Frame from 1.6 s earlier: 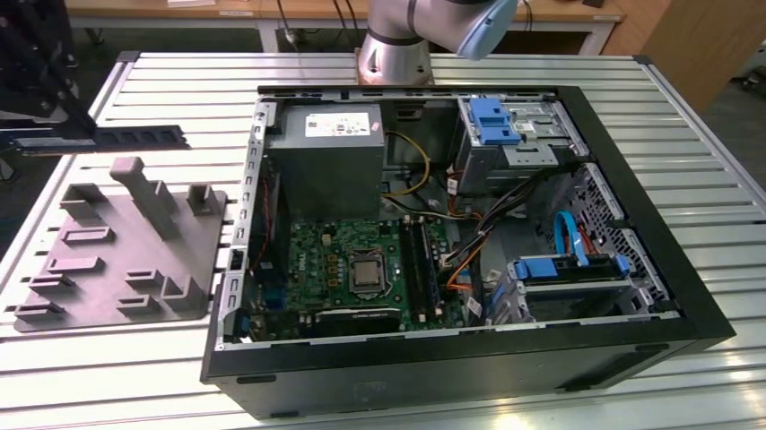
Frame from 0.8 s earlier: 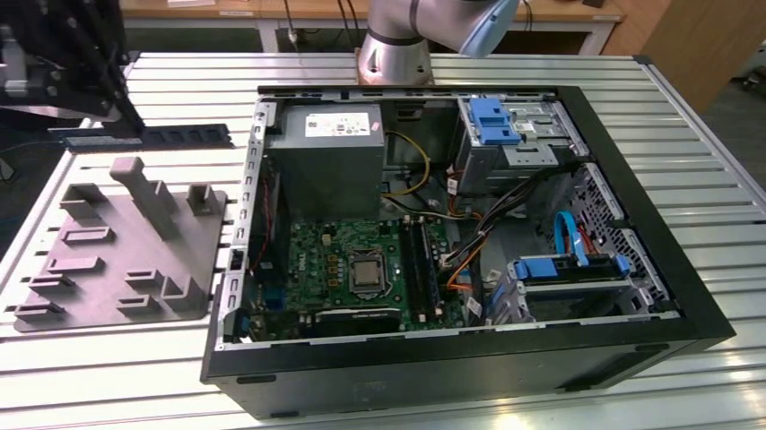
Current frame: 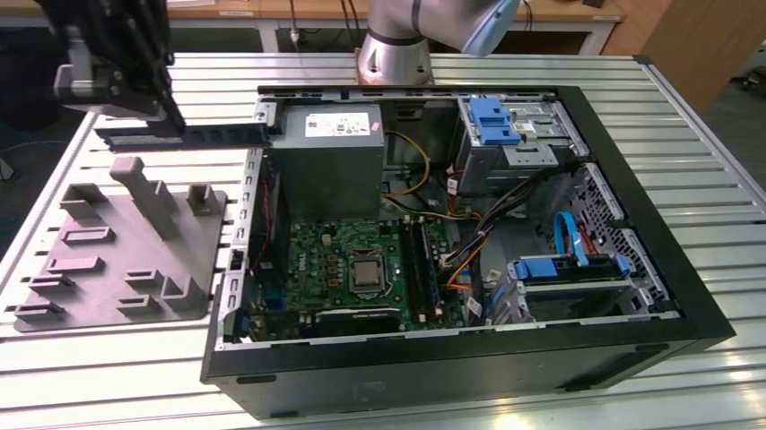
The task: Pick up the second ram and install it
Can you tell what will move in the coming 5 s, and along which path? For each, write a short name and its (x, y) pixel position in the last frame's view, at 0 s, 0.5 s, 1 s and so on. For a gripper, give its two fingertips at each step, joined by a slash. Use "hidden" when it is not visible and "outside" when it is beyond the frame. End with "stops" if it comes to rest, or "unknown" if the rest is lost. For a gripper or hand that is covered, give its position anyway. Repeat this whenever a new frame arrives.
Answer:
dark blue RAM stick: (182, 137) (210, 138) (239, 139) (269, 142) (297, 144) (320, 146) (332, 150) (342, 154) (352, 157) (362, 160) (371, 164)
gripper: (174, 147)/(174, 149) (203, 147)/(202, 149) (230, 149)/(229, 150) (258, 150)/(257, 152) (285, 152)/(285, 153) (311, 154)/(311, 155) (336, 157)/(336, 158) (343, 157)/(343, 159) (343, 162)/(343, 163) (353, 166)/(353, 167) (365, 169)/(365, 170)

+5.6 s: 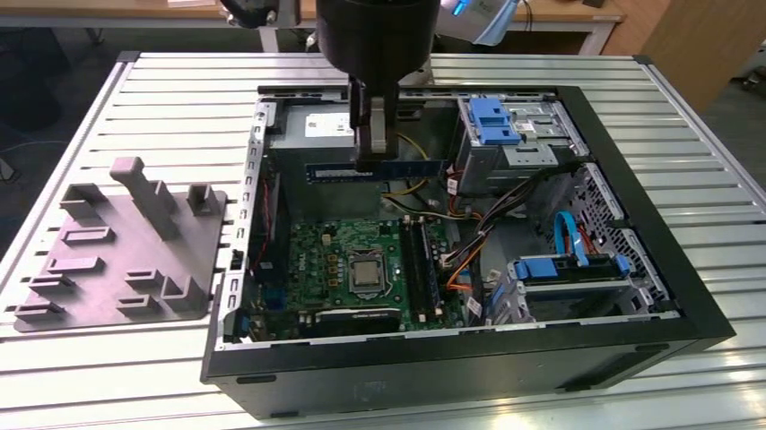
dark blue RAM stick: (376, 171) (375, 176) (376, 181) (380, 185) (383, 190) (384, 192) stops
gripper: (369, 176)/(369, 178) (369, 181)/(369, 182) (370, 186)/(370, 187) (377, 189)/(377, 190) (379, 194)/(379, 195) stops

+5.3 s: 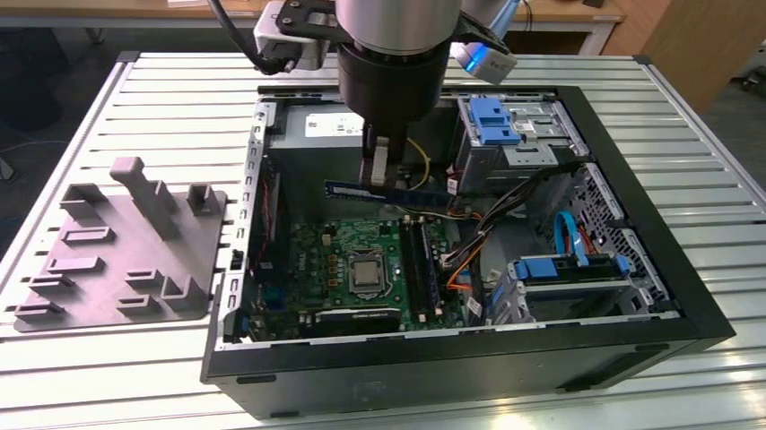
gripper: (383, 199)/(383, 200) (384, 200)/(384, 201) (386, 200)/(385, 201) (387, 201)/(386, 202) (388, 201)/(388, 202) (389, 202)/(389, 203) (391, 204)/(390, 204) (392, 205)/(391, 206) stops

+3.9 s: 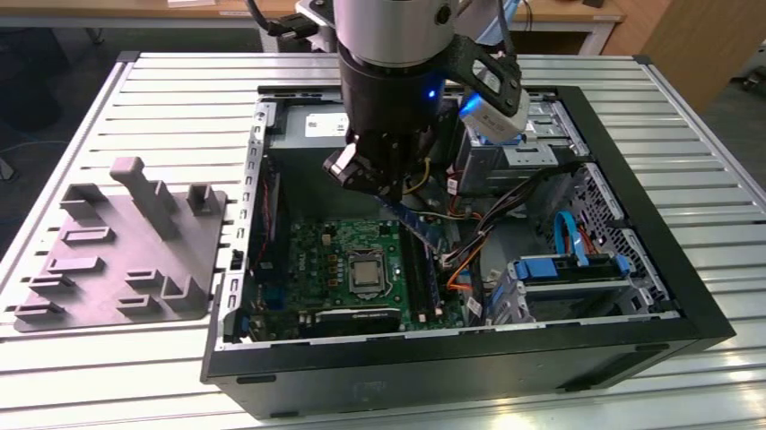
gripper: (393, 206)/(392, 207) (394, 207)/(393, 208) (395, 209)/(394, 209) (396, 211)/(394, 211) (396, 212)/(395, 213) (397, 214)/(396, 214) (398, 215)/(397, 215) stops

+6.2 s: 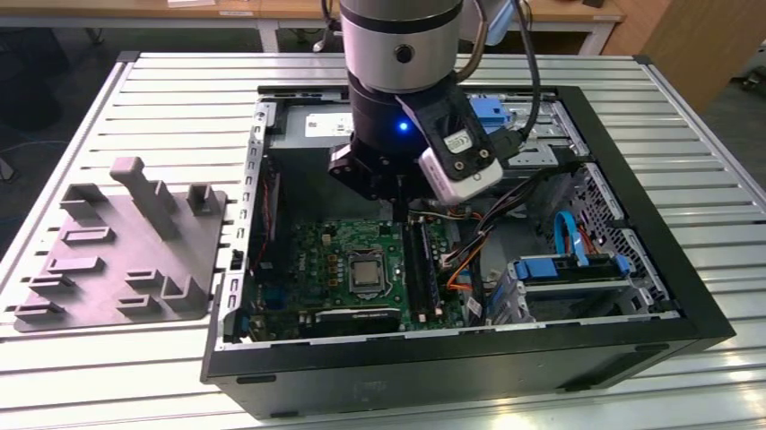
dark blue RAM stick: (400, 222) (407, 223) (413, 223) (420, 223) (422, 224) (423, 225) (424, 226) (424, 228) (423, 230) stops
gripper: (402, 224)/(401, 224) (409, 224)/(408, 224) (415, 225)/(414, 225) (422, 225)/(420, 225) (423, 224)/(422, 224) (425, 225)/(423, 225) (425, 225)/(424, 225) (425, 227)/(424, 227) stops

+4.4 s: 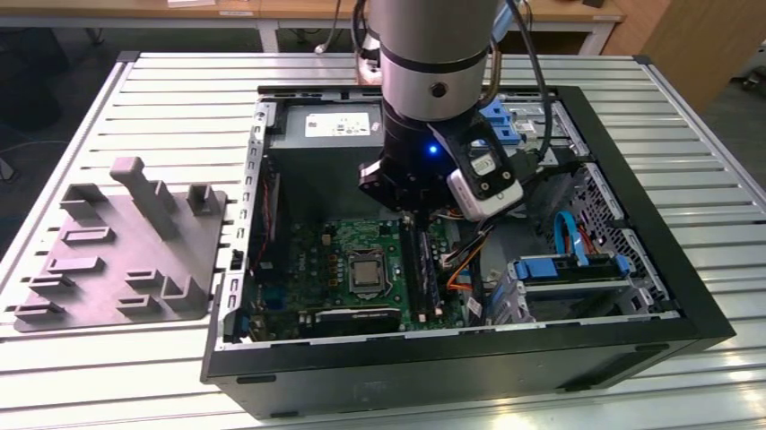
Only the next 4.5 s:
dark blue RAM stick: (423, 232) (422, 235) (421, 238) (420, 241) (420, 243) (419, 246) (419, 247) (418, 249) stops
gripper: (424, 232)/(423, 232) (424, 232)/(423, 232) (424, 234)/(423, 234) (423, 238)/(422, 238) (422, 242)/(421, 242) (422, 245)/(421, 245) (422, 245)/(421, 245) (421, 248)/(420, 248) stops

